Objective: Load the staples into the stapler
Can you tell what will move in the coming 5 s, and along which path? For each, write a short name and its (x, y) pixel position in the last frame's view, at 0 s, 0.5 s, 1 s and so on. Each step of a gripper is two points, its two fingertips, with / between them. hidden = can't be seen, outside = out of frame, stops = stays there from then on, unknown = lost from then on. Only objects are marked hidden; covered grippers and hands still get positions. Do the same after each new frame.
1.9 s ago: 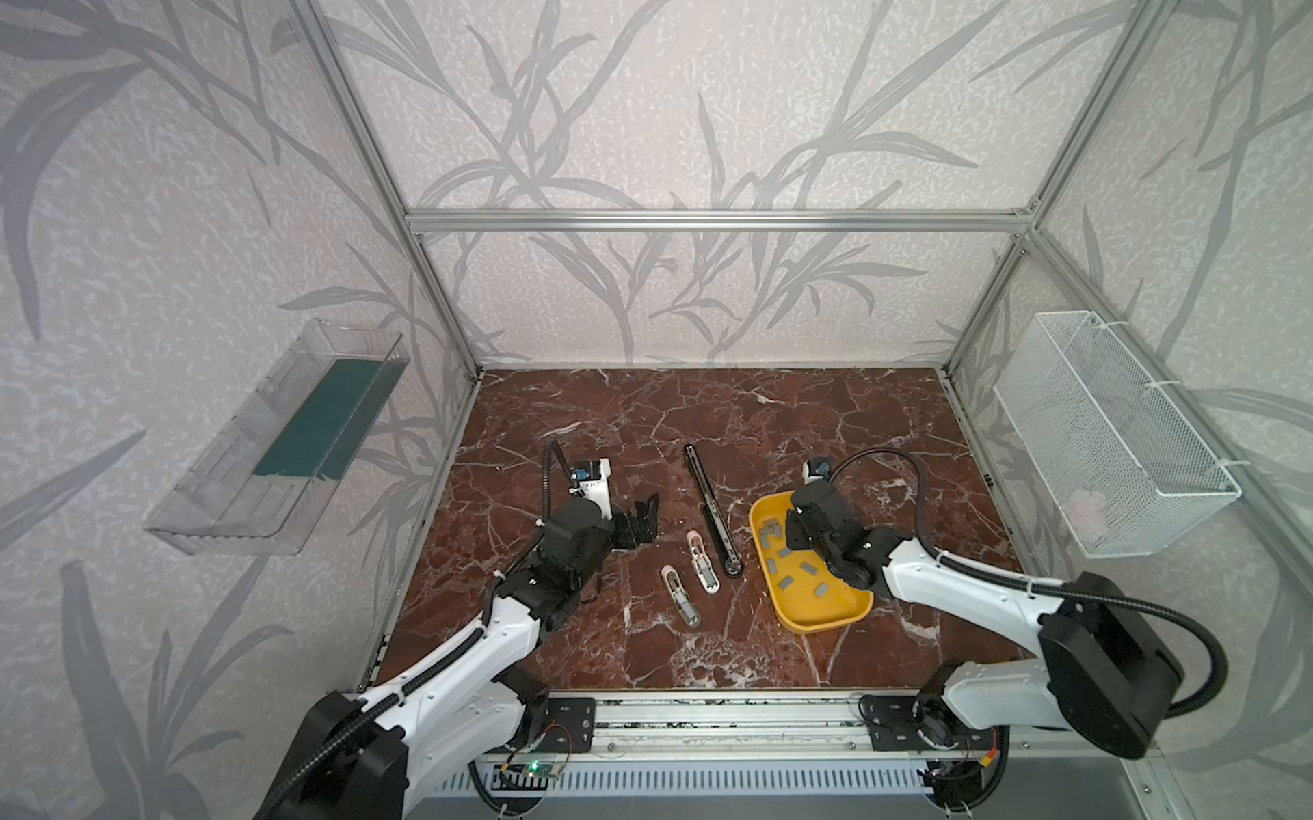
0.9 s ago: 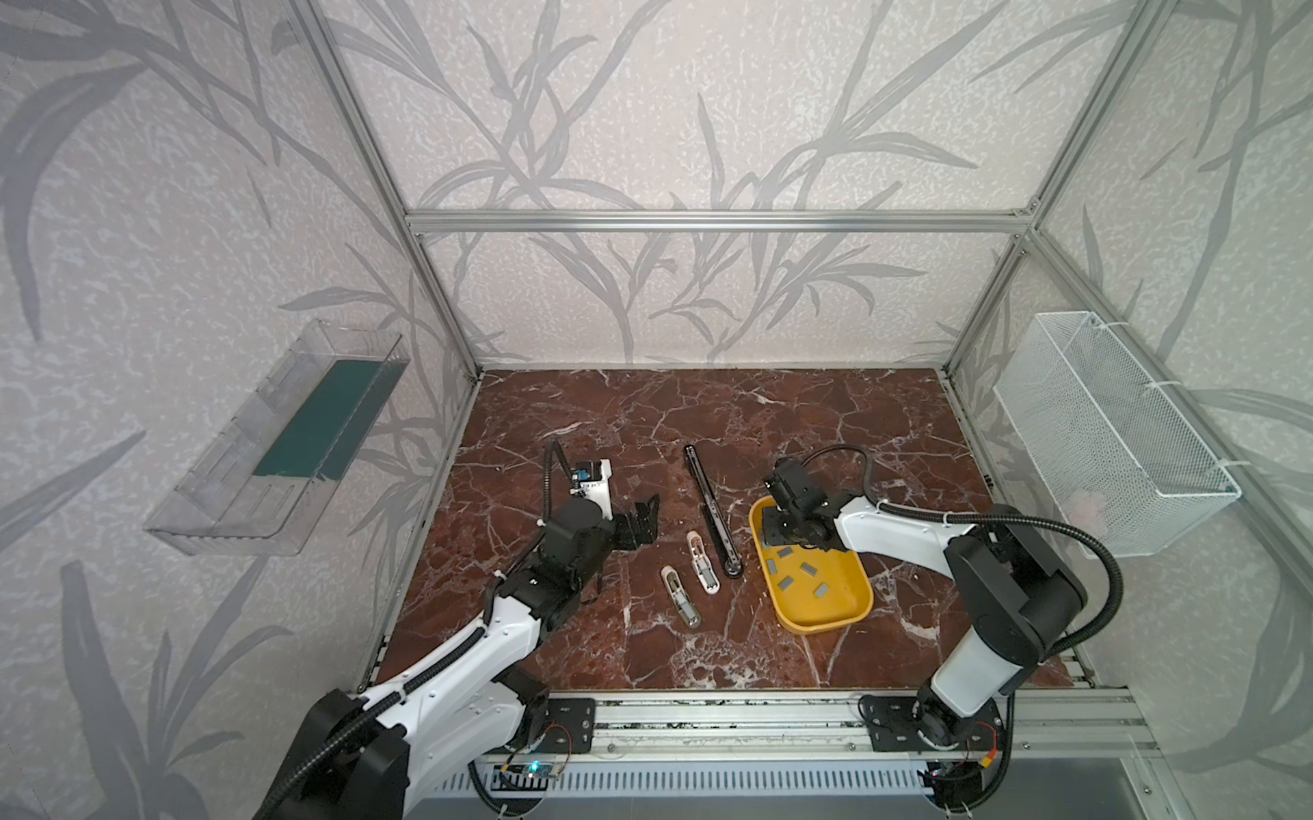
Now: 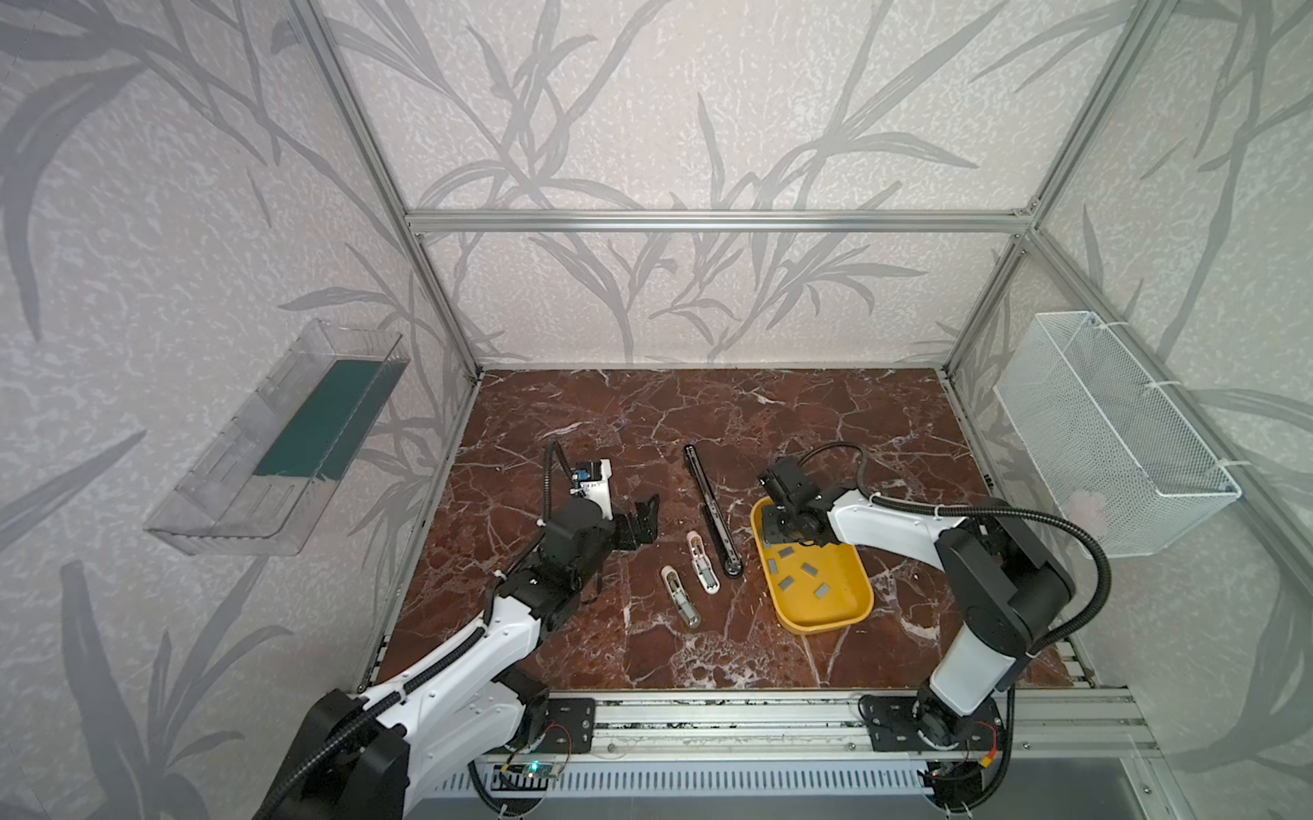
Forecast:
robot's right gripper: (777, 524)/(783, 524) (776, 528)/(786, 528) (776, 528)/(785, 527) (775, 527)/(783, 526) (777, 526)/(782, 526) (783, 514)/(787, 513) (729, 536)/(734, 534) (716, 542)/(720, 539) (716, 536)/(721, 534) stops

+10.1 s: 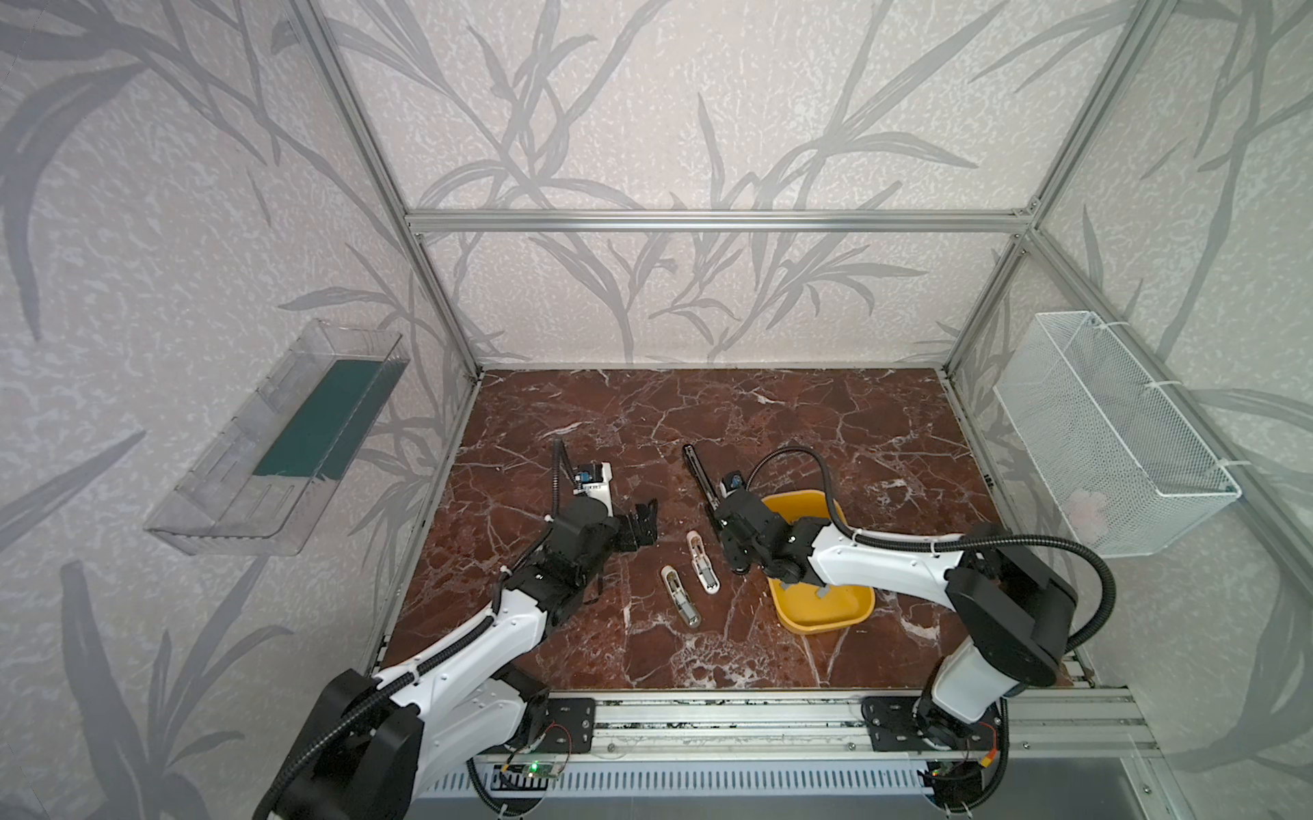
robot's left gripper: (610, 503)/(656, 502) (610, 503)/(656, 502) (610, 503)/(656, 502) (610, 503)/(656, 502) (606, 502)/(652, 501) (602, 517)/(646, 510) (587, 549)/(632, 547) stops
robot's right gripper: (730, 531)/(741, 527) (728, 533)/(738, 528) (729, 535)/(737, 532) (727, 534)/(741, 528) (701, 573)/(717, 559) (709, 630)/(723, 612) (710, 638)/(723, 621) (696, 639)/(709, 621) (680, 629)/(691, 616) stops

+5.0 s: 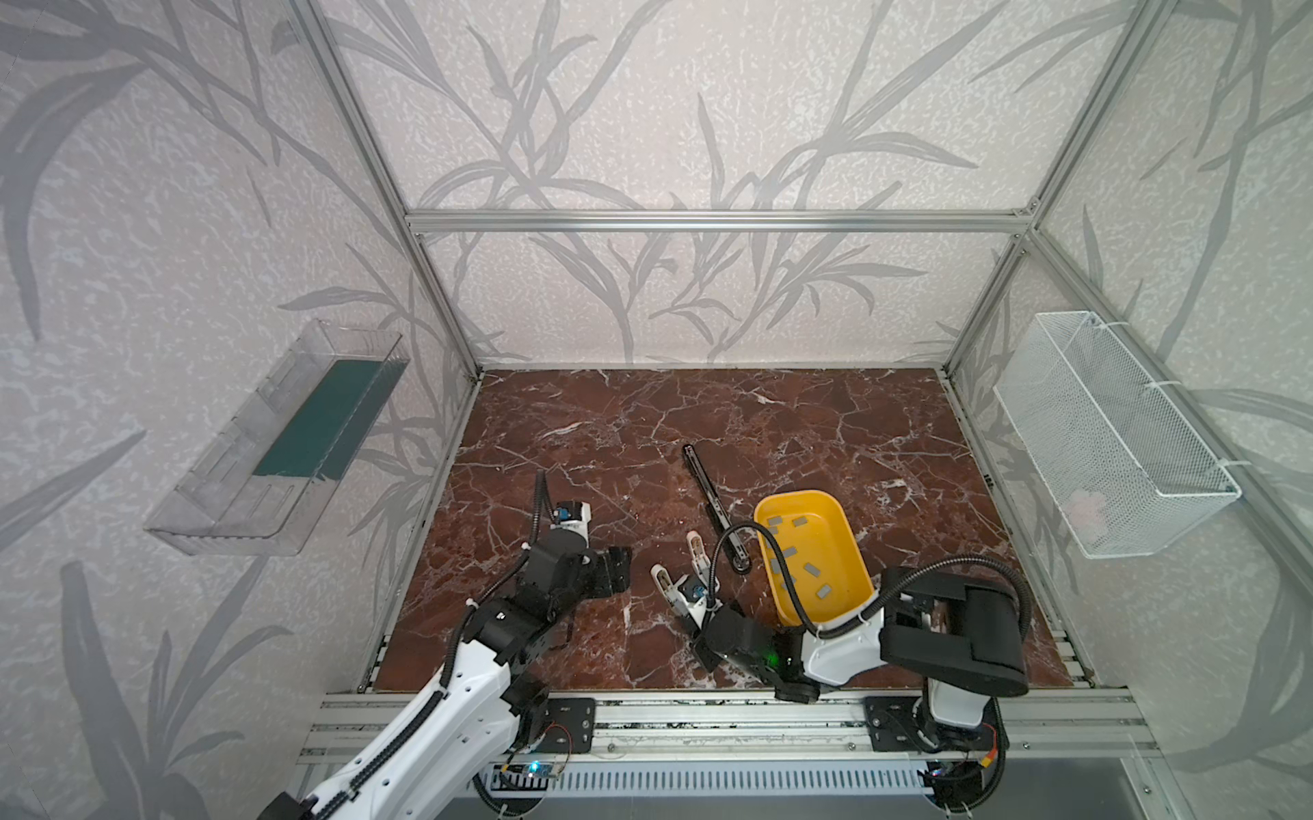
robot's left gripper: (591, 554)/(631, 551) (622, 563)/(646, 558) (641, 566)/(652, 564) (669, 580)/(676, 581) (678, 588)/(687, 593) stops

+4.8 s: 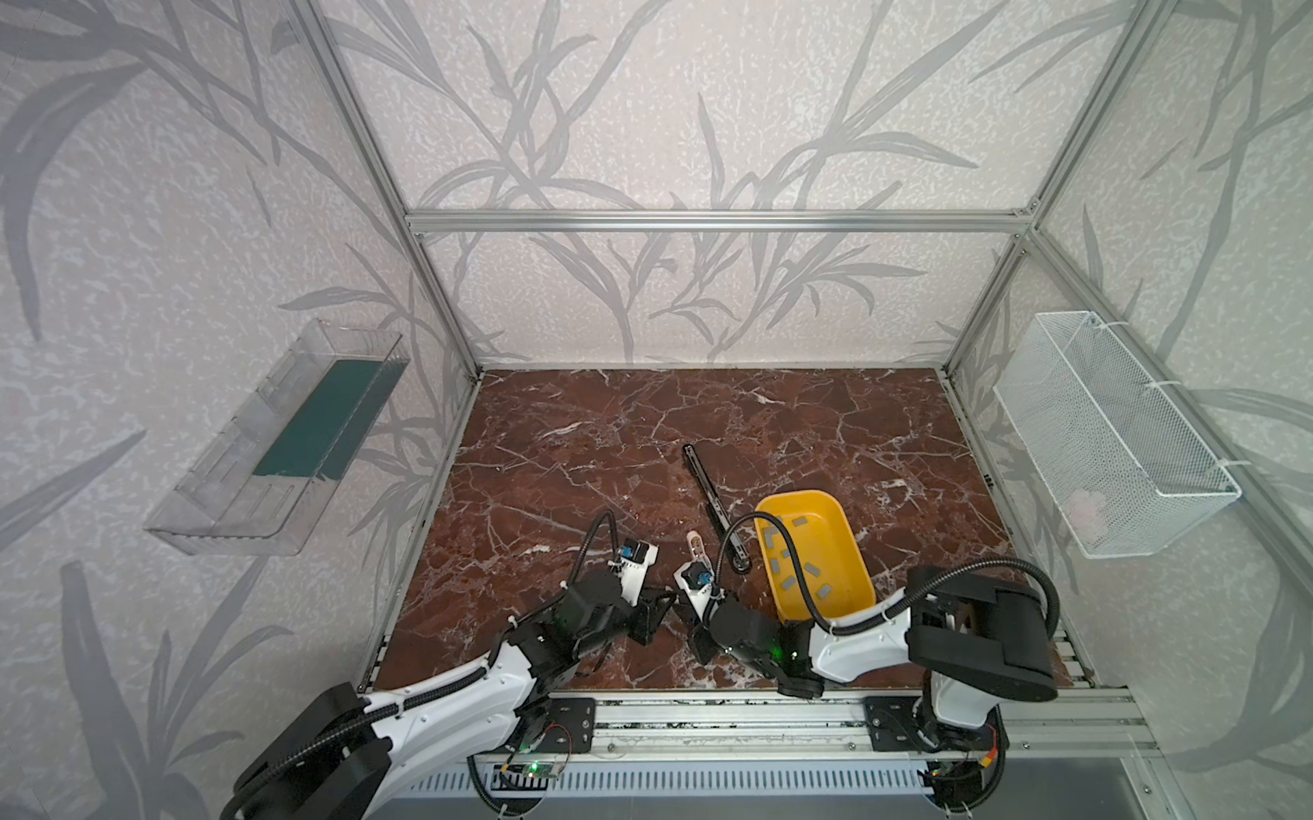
robot's left gripper: (668, 592)/(678, 598) (662, 592)/(672, 597) (637, 571)/(659, 576) (642, 548)/(670, 552) (620, 520)/(653, 515) (606, 509)/(637, 501) (625, 507)/(655, 504) (634, 504)/(662, 502) (628, 507)/(654, 503) stops
robot's right gripper: (675, 609)/(680, 604) (673, 608)/(683, 597) (685, 590)/(701, 575) (711, 609)/(732, 592) (703, 599)/(723, 583) (694, 591)/(714, 576) stops

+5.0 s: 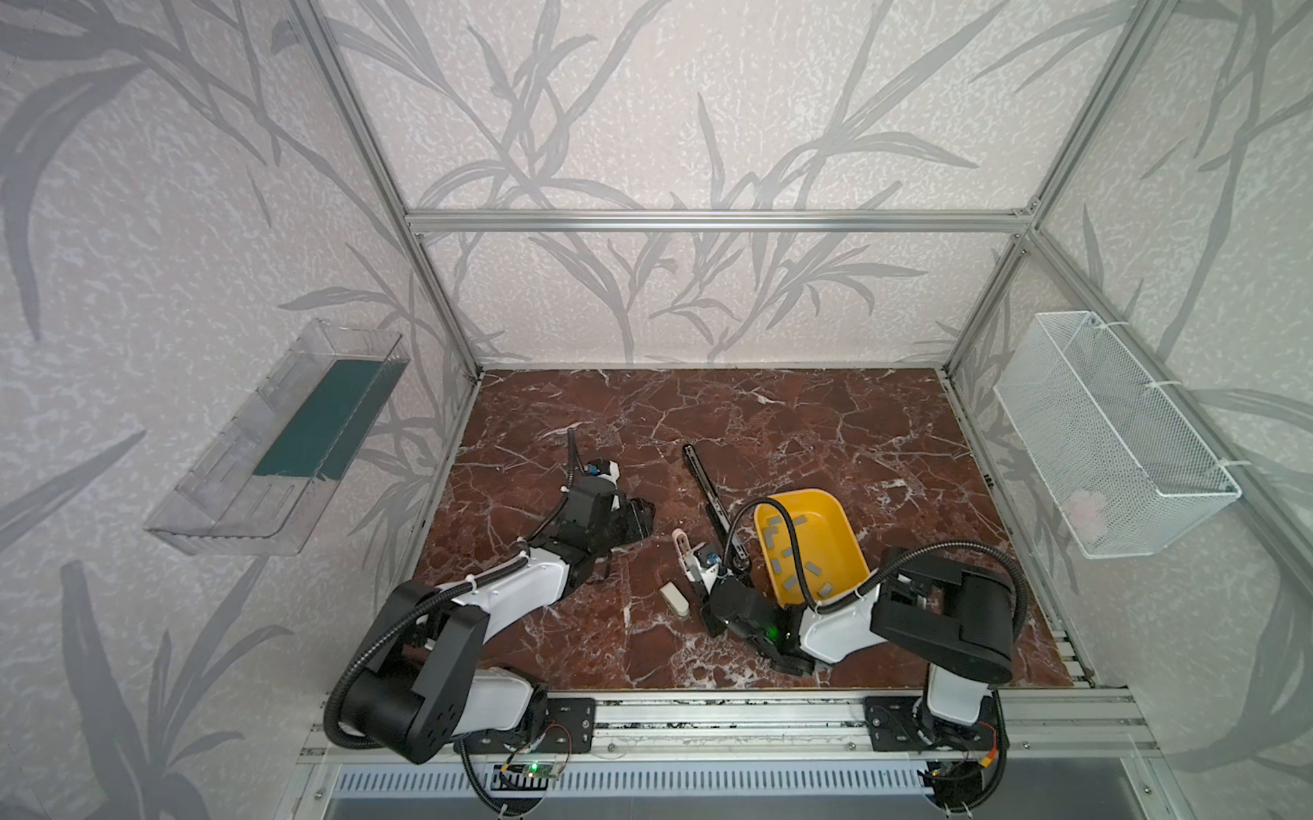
robot's left gripper: (629, 513)/(653, 507) (647, 521)/(665, 515) (656, 525)/(672, 521) (656, 535)/(673, 533) (663, 538)/(676, 537) (674, 547)/(694, 549) (683, 549)/(690, 550) (683, 552)/(688, 553) stops

